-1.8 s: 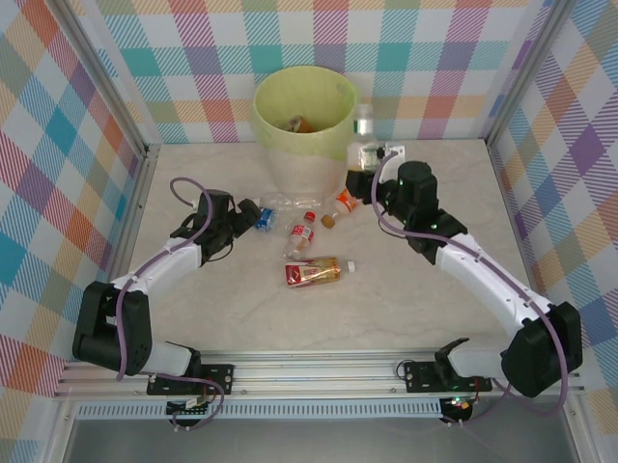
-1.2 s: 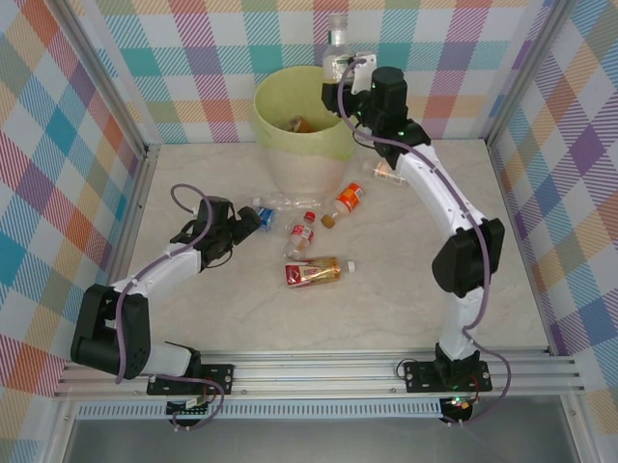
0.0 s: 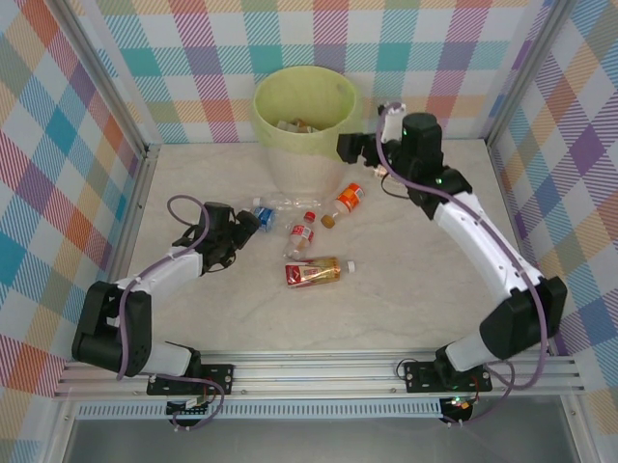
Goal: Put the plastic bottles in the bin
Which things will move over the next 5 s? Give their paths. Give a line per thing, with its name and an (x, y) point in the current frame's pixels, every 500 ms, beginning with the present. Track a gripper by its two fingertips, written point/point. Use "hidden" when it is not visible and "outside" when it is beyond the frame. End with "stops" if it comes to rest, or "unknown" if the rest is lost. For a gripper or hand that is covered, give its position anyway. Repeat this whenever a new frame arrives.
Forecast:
clear bottle with blue label: (265, 221) (265, 221) (264, 221) (263, 223) (262, 224) (259, 215) (253, 190) (250, 158) (259, 99) (265, 89) (288, 106)
robot's left gripper: (233, 249)/(253, 224) (253, 239)/(269, 211) (260, 239)/(277, 214) (252, 242)/(269, 222) (250, 239)/(269, 225) (250, 236)/(265, 227) (255, 209)/(268, 201) (252, 167)/(264, 159) (262, 108)/(272, 99) (262, 96)/(275, 88) (271, 91)/(295, 78)
robot's right gripper: (341, 137)/(374, 133) (362, 187)/(393, 187) (368, 182)/(400, 183) (371, 184)/(404, 185) (371, 184)/(403, 186) (369, 187)/(401, 188) (368, 187)/(400, 188) (367, 190)/(399, 191) (365, 191)/(395, 191) (372, 193)/(401, 194) (373, 194)/(402, 196)

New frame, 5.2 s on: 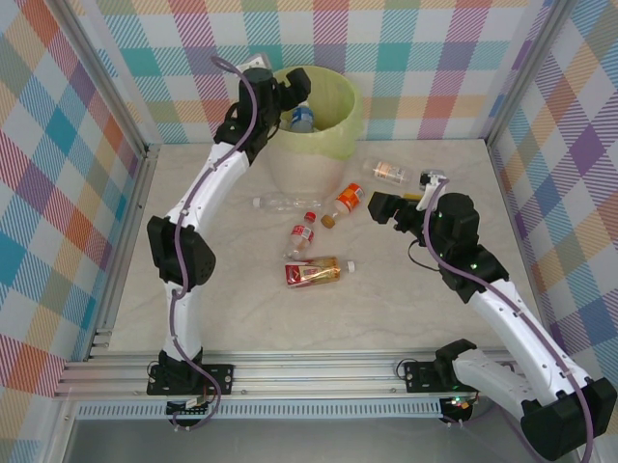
clear bottle with blue label: (302, 121) (315, 126) stops
clear bottle with beige label: (386, 171) (386, 171) (386, 171) (386, 171) (386, 171) (388, 171) (392, 172) (392, 161) (384, 136) (357, 102) (336, 74)
robot's left gripper: (272, 91)/(300, 76) (284, 101)/(315, 89) (275, 114)/(307, 103) (260, 168)/(289, 155) (223, 197)/(250, 180) (216, 204)/(241, 183) (216, 207)/(240, 186) (220, 211)/(243, 189) (236, 224)/(260, 204) (241, 231)/(264, 213) (245, 235)/(269, 219)
robot's right gripper: (373, 193)/(403, 196) (370, 195)/(400, 198) (381, 199)/(414, 203) (394, 178)/(423, 174) (384, 172)/(408, 162) (376, 179)/(398, 170) (381, 179)/(396, 174) (389, 179)/(405, 178) (382, 153)/(396, 154) (345, 103)/(355, 107) (323, 69)/(334, 75)

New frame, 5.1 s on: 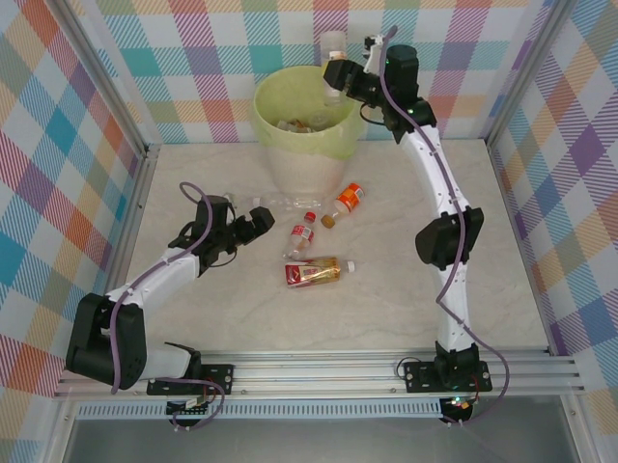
clear bottle with beige label: (333, 68) (323, 112) (312, 115) stops
clear bottle with red cap and label: (300, 236) (300, 236) (300, 236) (300, 236) (300, 236) (300, 236) (299, 235) (297, 209) (295, 178) (284, 126) (273, 78)
robot's left gripper: (246, 235)/(270, 219) (253, 238)/(278, 224) (265, 237)/(293, 228) (281, 239)/(311, 237) (289, 237)/(316, 240) (289, 240)/(309, 243) (289, 241)/(307, 243) (293, 224)/(311, 227) (287, 182)/(306, 185) (276, 104)/(296, 103) (265, 84)/(284, 79)
robot's right gripper: (323, 69)/(335, 75) (324, 84)/(346, 91) (337, 114)/(362, 119) (362, 166)/(392, 172) (367, 173)/(396, 179) (366, 175)/(396, 181) (371, 174)/(401, 180) (377, 180)/(408, 189) (390, 185)/(419, 198) (396, 184)/(426, 198) (397, 185)/(426, 199)

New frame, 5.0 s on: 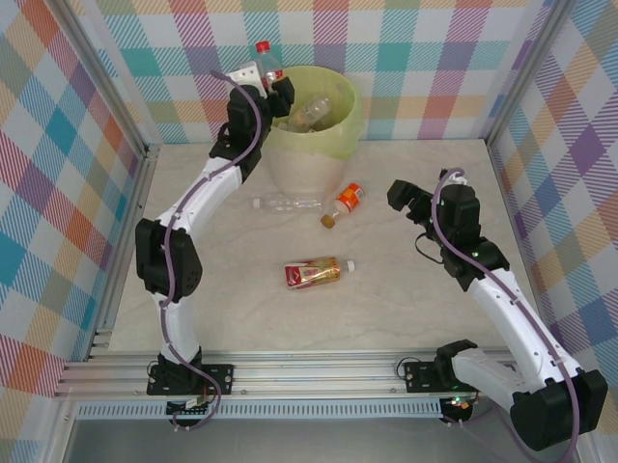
red and gold bottle: (318, 272) (318, 272) (318, 272) (318, 272) (318, 272) (318, 272) (318, 274) (319, 277) (316, 273) (314, 257) (315, 220)
robot's left gripper: (265, 84)/(284, 79) (266, 86)/(295, 78) (269, 82)/(305, 75) (277, 101)/(311, 95) (286, 118)/(320, 113) (256, 161)/(287, 151) (213, 213)/(240, 195) (210, 219)/(236, 199) (208, 223)/(233, 201) (213, 223)/(237, 202) (214, 226)/(237, 205)
robot's right gripper: (397, 185)/(426, 199) (396, 185)/(426, 199) (393, 187)/(423, 201) (383, 196)/(413, 209) (361, 213)/(388, 214) (328, 256)/(347, 235) (315, 286)/(319, 255) (314, 295)/(310, 265) (311, 290)/(307, 269) (302, 271)/(302, 250) (309, 232)/(318, 212)

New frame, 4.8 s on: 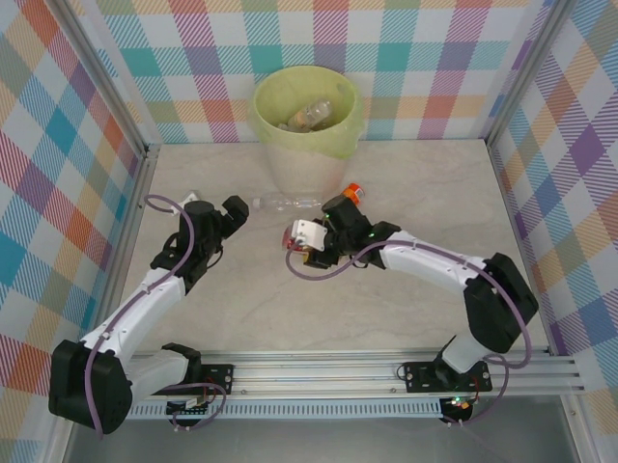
red and gold bottle: (315, 244) (314, 185) (314, 126) (312, 83) (300, 102) (293, 113) stops
robot's left gripper: (213, 225)/(237, 204) (217, 226)/(240, 205) (218, 228)/(241, 206) (217, 232)/(239, 210) (218, 233)/(240, 211) (229, 239)/(251, 217) (239, 240)/(258, 215) (266, 235)/(280, 208) (275, 222)/(283, 195) (275, 211)/(278, 194) (266, 207)/(271, 195)
robot's right gripper: (306, 255)/(310, 234) (313, 197)/(327, 182) (309, 103)/(326, 94) (299, 70)/(317, 64) (288, 89)/(316, 83) (306, 99)/(336, 89) (345, 167)/(377, 153) (374, 210)/(409, 206) (382, 211)/(418, 208) (387, 214)/(423, 212) (386, 214)/(423, 212)

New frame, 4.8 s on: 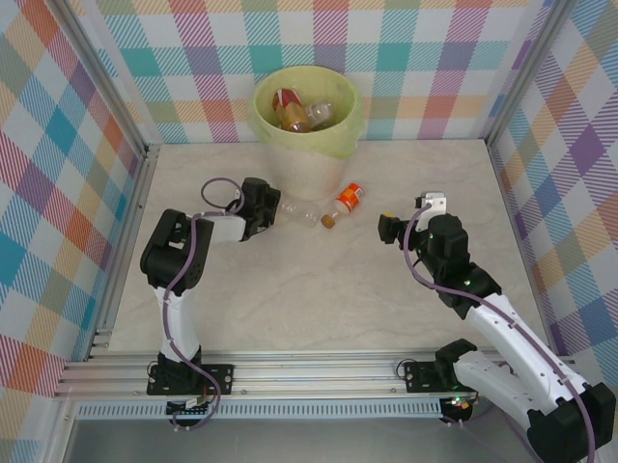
clear unlabelled bottle with white cap: (288, 206) (278, 204) (259, 184) (259, 124) (269, 82) (285, 92) (297, 95) (297, 87) stops
robot's left gripper: (272, 208)/(275, 195) (262, 200)/(269, 190) (244, 179)/(254, 172) (232, 115)/(241, 108) (243, 63)/(254, 55) (247, 76)/(278, 59) (249, 100)/(281, 86) (241, 122)/(274, 109) (226, 152)/(256, 135) (208, 176)/(236, 156) (196, 184)/(223, 162)
robot's right gripper: (387, 214)/(423, 212) (385, 213)/(422, 213) (387, 216)/(417, 229) (389, 214)/(419, 230) (401, 217)/(430, 234) (402, 221)/(432, 237) (391, 225)/(422, 239) (356, 216)/(385, 227) (328, 214)/(354, 225) (316, 209)/(343, 219) (329, 215)/(347, 222)

